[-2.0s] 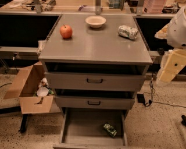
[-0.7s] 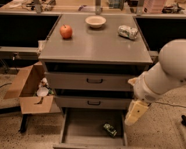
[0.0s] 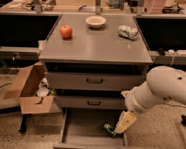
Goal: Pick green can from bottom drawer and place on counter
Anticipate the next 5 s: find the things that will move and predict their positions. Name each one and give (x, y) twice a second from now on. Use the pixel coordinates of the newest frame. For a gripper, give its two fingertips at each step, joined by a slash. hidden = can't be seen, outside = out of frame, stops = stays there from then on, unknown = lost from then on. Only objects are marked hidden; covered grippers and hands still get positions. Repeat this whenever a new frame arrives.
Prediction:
robot gripper: (118, 133)/(121, 93) (116, 136)/(120, 99) (114, 144)/(119, 111) (113, 145)/(118, 116) (111, 145)/(115, 119) (110, 145)/(114, 122) (110, 146)/(115, 123) (110, 143)/(114, 122) (109, 141)/(114, 121) (109, 138)/(114, 121) (107, 136)/(113, 122)

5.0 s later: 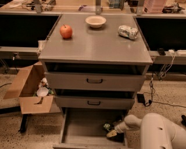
green can: (110, 129) (110, 128) (110, 127) (110, 125) (110, 124) (111, 122) (110, 121) (109, 117) (109, 109) (111, 104) (117, 88)
robot gripper: (107, 136)/(113, 122) (108, 134)/(112, 124) (108, 133)/(112, 123) (109, 131)/(111, 121) (110, 130)/(111, 119) (111, 129)/(109, 116) (111, 128)/(108, 115) (111, 124)/(107, 111) (112, 117)/(106, 102) (114, 112)/(108, 97) (120, 97)/(113, 80)

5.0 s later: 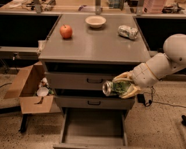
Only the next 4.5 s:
green can: (117, 88) (118, 76) (120, 65) (116, 52) (112, 40) (108, 36) (106, 36) (106, 38) (106, 41) (106, 42)
robot gripper: (120, 97)/(113, 80) (122, 86)/(115, 68) (124, 74)/(118, 57) (120, 62)/(116, 45) (116, 49)/(114, 34) (111, 45)/(110, 31) (107, 43)/(109, 30) (107, 46)/(109, 32) (106, 48)/(109, 33) (105, 50)/(109, 34)

